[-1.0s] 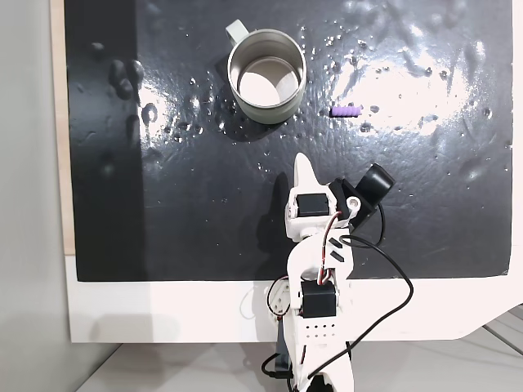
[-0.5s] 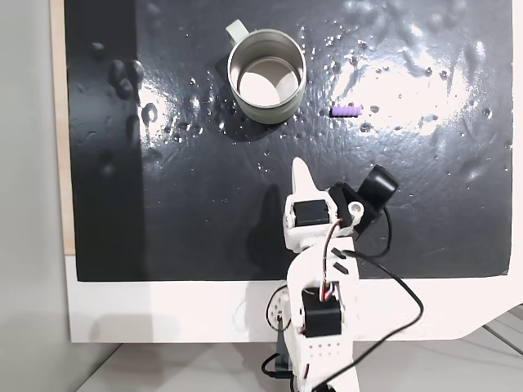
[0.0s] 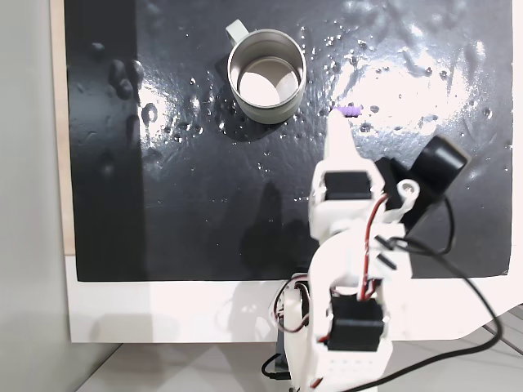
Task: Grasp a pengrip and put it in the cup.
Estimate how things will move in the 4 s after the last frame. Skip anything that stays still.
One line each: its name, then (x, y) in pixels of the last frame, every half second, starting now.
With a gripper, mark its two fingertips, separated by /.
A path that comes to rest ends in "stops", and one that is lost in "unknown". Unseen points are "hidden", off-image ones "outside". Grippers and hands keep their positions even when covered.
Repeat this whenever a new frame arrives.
purple pen grip: (346, 112) (346, 112) hidden hidden hidden hidden (333, 73) (314, 50) hidden
white robot gripper: (334, 111)/(337, 118) (355, 88)/(351, 114) (353, 94)/(349, 116) (351, 99)/(347, 118) (351, 104)/(349, 114) (355, 91)/(353, 102) (336, 68)/(335, 79) (300, 52)/(301, 64) (275, 64)/(277, 77)

